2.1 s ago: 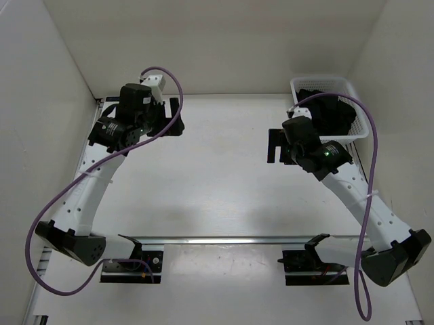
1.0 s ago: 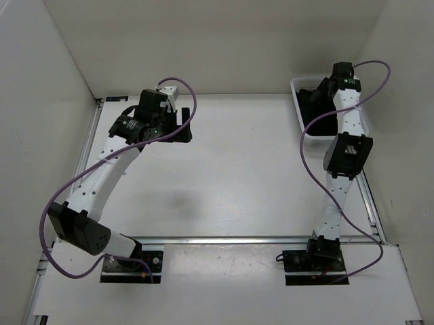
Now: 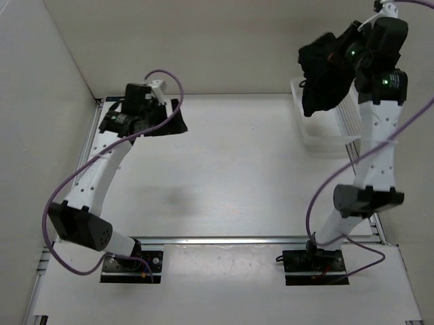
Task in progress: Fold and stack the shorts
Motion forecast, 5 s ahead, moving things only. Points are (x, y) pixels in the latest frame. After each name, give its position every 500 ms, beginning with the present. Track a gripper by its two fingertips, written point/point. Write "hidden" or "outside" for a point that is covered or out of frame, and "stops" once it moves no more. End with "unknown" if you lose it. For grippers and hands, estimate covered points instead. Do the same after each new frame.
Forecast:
black shorts: (327, 72) (237, 143) (206, 187) (206, 187) (205, 181) (193, 168) (181, 167) (188, 147) (201, 108) (226, 159) (224, 160)
robot's left gripper: (165, 130)/(186, 128) (127, 129)/(149, 121) (170, 166)/(173, 165) (177, 183)/(192, 177) (188, 162)/(188, 162) (171, 107)/(171, 107) (168, 128)/(168, 128) (157, 123)/(157, 123) (147, 90)/(147, 90) (173, 179)/(187, 175) (152, 177)/(168, 167)
robot's right gripper: (326, 46)/(326, 46) (240, 130)/(256, 127) (265, 163)/(266, 163) (241, 184)/(261, 185) (244, 157)/(244, 157) (239, 116)/(255, 116) (213, 153)/(231, 154) (203, 145)/(203, 145) (240, 87)/(240, 87) (277, 173)/(298, 175) (256, 188)/(274, 199)

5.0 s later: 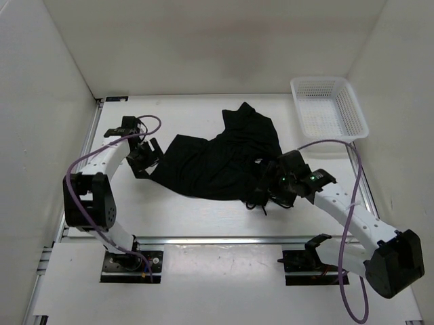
black shorts: (224, 160) (224, 160) (224, 156) (224, 145) (217, 157) (217, 157) (217, 153) (213, 139) (203, 128) (207, 158) (213, 168)
robot's left gripper: (152, 177)/(168, 167) (153, 181)/(164, 173) (158, 168)/(158, 168) (140, 130)/(140, 130) (147, 188)/(157, 179) (141, 194)/(155, 181) (150, 184)/(150, 184) (132, 130)/(132, 130) (115, 92)/(115, 92) (89, 103)/(89, 103) (129, 98)/(134, 94)
robot's right gripper: (256, 188)/(274, 199) (253, 180)/(269, 189) (258, 167)/(258, 167) (269, 124)/(269, 124) (271, 191)/(289, 197) (250, 187)/(263, 201) (254, 193)/(254, 193) (261, 129)/(261, 129) (286, 109)/(286, 109) (329, 131)/(329, 131) (268, 124)/(271, 123)

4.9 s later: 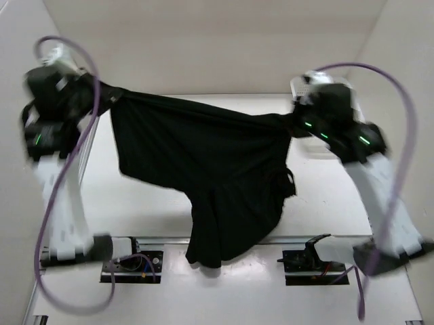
black shorts: (211, 167) (218, 175) (218, 175) (218, 175) (218, 175) (216, 174) (208, 173) (208, 173) (208, 173) (211, 171) (216, 177)
robot's left gripper: (120, 89)/(120, 89) (131, 127)/(148, 116) (182, 166)/(187, 165) (196, 225)/(204, 225) (195, 227)/(195, 227) (174, 189)/(174, 189) (141, 181)/(160, 172) (176, 206)/(192, 202) (181, 228)/(181, 228) (175, 206)/(175, 206) (168, 224)/(174, 221)
robot's right gripper: (286, 123)/(286, 123) (256, 137)/(278, 137) (271, 173)/(287, 177) (267, 179)/(283, 183) (267, 178)/(283, 183) (264, 179)/(283, 184) (262, 179)/(280, 186) (267, 182)/(267, 182) (271, 181)/(271, 181) (273, 180)/(273, 180) (283, 199)/(283, 200)

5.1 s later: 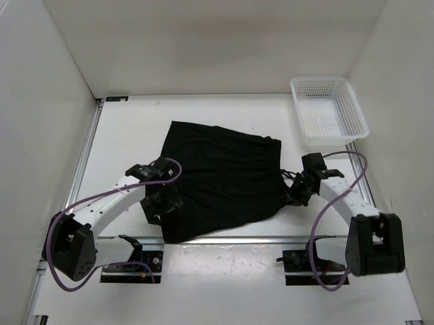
black shorts: (217, 179) (218, 180) (217, 180) (216, 175) (215, 167) (215, 167) (215, 167) (215, 167) (216, 165) (216, 163) (222, 163)
robot's left gripper: (162, 223)/(181, 214) (167, 169)/(183, 162) (168, 167)/(178, 162) (160, 158)/(170, 152) (150, 143)/(167, 133) (132, 167)/(151, 153) (155, 222)/(172, 209) (170, 229)/(175, 225) (173, 208)/(173, 208) (168, 208)/(168, 208) (157, 196)/(157, 196)
robot's right gripper: (284, 202)/(286, 203) (286, 193)/(302, 203) (276, 158)/(282, 160) (266, 145)/(273, 148) (259, 133)/(278, 141) (268, 154)/(290, 161) (271, 176)/(292, 184) (275, 178)/(294, 190) (279, 179)/(295, 192) (279, 184)/(281, 185) (286, 195)/(286, 195)

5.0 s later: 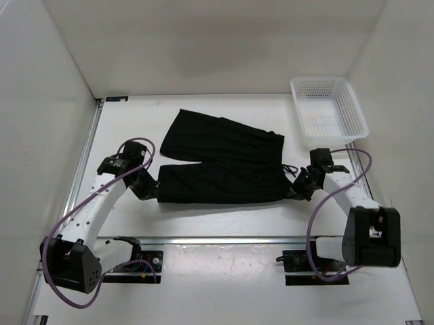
black shorts: (222, 162) (227, 149) (225, 136) (227, 138) (226, 138) (223, 134) (218, 137) (218, 172) stops
robot's left gripper: (157, 195)/(157, 195) (162, 132)/(162, 132) (157, 108)/(171, 97) (150, 121)/(164, 112) (165, 157)/(182, 149) (174, 144)/(174, 144) (160, 138)/(160, 138) (149, 189)/(167, 178) (159, 165)/(177, 159) (167, 162)/(167, 162) (163, 141)/(163, 141)
robot's right gripper: (287, 196)/(287, 196) (292, 169)/(292, 170) (275, 115)/(290, 127) (269, 147)/(284, 157) (264, 143)/(279, 156) (267, 139)/(267, 139) (267, 146)/(267, 146) (270, 182)/(290, 192) (275, 155)/(285, 159) (260, 150)/(274, 155) (262, 147)/(275, 152)

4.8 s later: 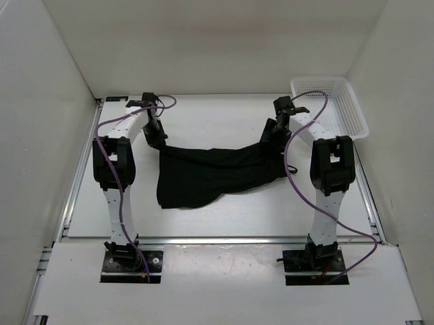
black shorts: (218, 173) (217, 165) (217, 165) (217, 165) (218, 165) (220, 164) (225, 163) (216, 164) (206, 165) (199, 166) (193, 167)
robot's left gripper: (163, 151)/(163, 151) (155, 151)/(172, 143) (143, 172)/(162, 163) (145, 179)/(164, 170) (145, 177)/(161, 168) (151, 179)/(164, 171) (174, 180)/(175, 179) (178, 178)/(180, 178) (167, 172)/(168, 171) (168, 175)/(168, 175) (162, 176)/(167, 172)
robot's right gripper: (261, 147)/(274, 152) (262, 141)/(281, 148) (283, 160)/(302, 172) (276, 160)/(289, 176) (274, 165)/(279, 174) (285, 169)/(285, 169) (284, 152)/(285, 152) (237, 144)/(238, 144) (220, 150)/(221, 150) (205, 147)/(207, 147) (183, 153)/(189, 151)

